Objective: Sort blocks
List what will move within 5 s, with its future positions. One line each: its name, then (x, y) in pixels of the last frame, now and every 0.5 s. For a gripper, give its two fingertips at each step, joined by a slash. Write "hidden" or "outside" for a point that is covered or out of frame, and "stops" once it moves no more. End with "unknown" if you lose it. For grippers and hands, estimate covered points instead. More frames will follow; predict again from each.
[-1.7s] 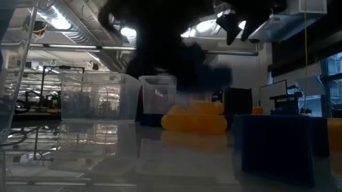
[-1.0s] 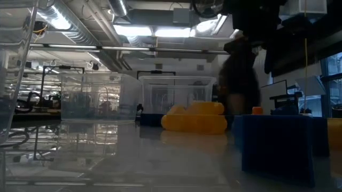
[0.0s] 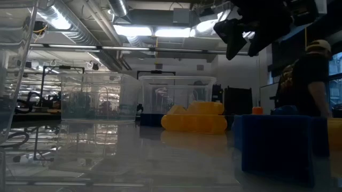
yellow toy block: hidden hidden hidden hidden hidden hidden (240, 93) (207, 60) (201, 72) (198, 86) (197, 100)
robot's left gripper: outside outside outside outside outside (124, 7)/outside (154, 3)/outside (156, 34)/(154, 25) (160, 44)/(160, 34) (170, 58)/(171, 50) (176, 73)/(176, 69)
robot's right gripper: (251, 54)/(230, 58) (261, 79)/(241, 80) (264, 95)/(245, 96) (270, 118)/(251, 116) (279, 135)/(259, 131) (275, 138)/(262, 135) (240, 98)/(230, 97) (206, 65)/(201, 63) (195, 72)/(193, 71) (193, 82)/(191, 80) (214, 71)/(210, 71)

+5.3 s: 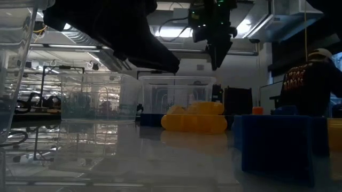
yellow toy block: (207, 114) (207, 114) (207, 114) (207, 114) (207, 114) (207, 114) (207, 114) (207, 114) (203, 96) (198, 73) (196, 73)
small yellow toy block: (180, 123) (180, 123) (180, 123) (180, 123) (180, 123) (180, 123) (180, 123) (180, 123) (177, 123) (173, 123) (172, 123)
robot's left gripper: (177, 70)/(178, 66) (177, 71)/(177, 67) (174, 75)/(173, 73) (171, 80)/(169, 78) stops
robot's right gripper: (218, 67)/(214, 70) (218, 76)/(213, 76) (212, 94)/(209, 93) (206, 93)/(208, 94) (204, 92)/(209, 93) (203, 93)/(209, 93) (203, 102)/(208, 101) (205, 114)/(210, 112) (207, 117)/(209, 116) (199, 85)/(201, 87) (179, 39)/(181, 40)

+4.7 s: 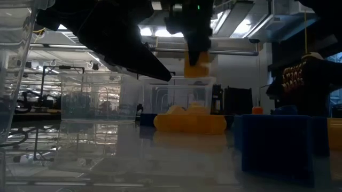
yellow toy block: (197, 65) (196, 79) (196, 93) (195, 105) (195, 108) (196, 111) stops
robot's left gripper: (170, 79)/(168, 76) (170, 78)/(169, 76) (170, 78)/(168, 76) (170, 78)/(168, 76) (170, 78)/(168, 76) (172, 83)/(174, 80) (171, 90)/(163, 93) (172, 107)/(159, 114) (175, 111)/(162, 118) (175, 122)/(162, 129) (173, 124)/(161, 130)
robot's right gripper: (192, 64)/(194, 66) (178, 46)/(180, 46) (179, 68)/(181, 69) (177, 70)/(182, 72) (179, 67)/(182, 70) (194, 35)/(191, 36) (221, 28)/(214, 27) (247, 34)/(241, 34) (251, 60)/(243, 60) (248, 76)/(238, 77) (249, 78)/(239, 79)

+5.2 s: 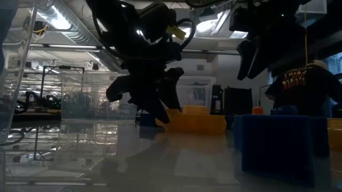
small yellow toy block: (171, 121) (167, 121) (162, 122) (172, 93) (189, 50) (176, 61) (172, 74) (174, 87) (176, 100) (177, 114) (177, 114)
yellow toy block: (204, 124) (204, 124) (204, 124) (207, 124) (211, 125) stops
blue toy block: (273, 134) (273, 134) (273, 134) (273, 134) (273, 134) (273, 134) (273, 134) (267, 133) (262, 132) (256, 131) (254, 131)
robot's left gripper: (173, 124)/(161, 131) (175, 121)/(160, 133) (168, 127)/(157, 134) (184, 107)/(178, 110) (199, 49)/(198, 49) (181, 62)/(184, 61) (174, 74)/(179, 73) stops
robot's right gripper: (249, 78)/(239, 79) (249, 78)/(239, 79) (249, 78)/(239, 79) (256, 69)/(241, 71) (290, 52)/(259, 54) (292, 63)/(254, 62) (327, 58)/(261, 72) (334, 116)/(269, 104) (293, 143)/(255, 117) (284, 138)/(252, 113) (277, 131)/(248, 107)

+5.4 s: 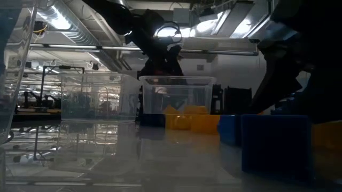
blue toy block: (251, 131) (243, 121) (234, 112) (212, 83) (180, 41) (163, 16) (165, 22) (161, 21) (159, 20) (158, 21) hidden
robot's left gripper: (174, 73)/(181, 72) (174, 73)/(181, 72) (176, 48)/(182, 45) (169, 29)/(171, 19) (159, 4)/outside (163, 8)/outside (164, 17)/(157, 6) (165, 19)/(158, 10) (165, 22)/(162, 20) (164, 22)/(161, 20) (155, 14)/(151, 10)
robot's right gripper: (265, 130)/(249, 113) (247, 130)/(240, 121) (239, 120)/(239, 119) (217, 94)/(217, 94) (183, 49)/(183, 48) (168, 25)/(168, 24) (169, 32)/(169, 32) (163, 31)/(163, 31) (163, 32)/(164, 32) (161, 32)/(161, 33) (171, 21)/(169, 21)

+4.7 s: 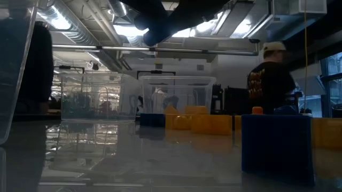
orange toy block: (261, 116) (261, 116) (261, 116) (261, 116) (261, 116) (261, 116) (261, 116) (261, 116) (262, 117) (255, 108) (228, 83)
robot's left gripper: (162, 23)/(159, 21) outside outside outside outside outside outside outside outside outside (101, 1)/outside
robot's right gripper: (160, 33)/(161, 33) (190, 14)/(186, 14) (230, 45)/(220, 42) (230, 46)/(220, 44) (248, 68)/(240, 65) (246, 82)/(242, 82) (262, 110)/(257, 109) (259, 117)/(253, 115) (259, 117)/(256, 116) (249, 103)/(246, 103) (222, 75)/(220, 75)

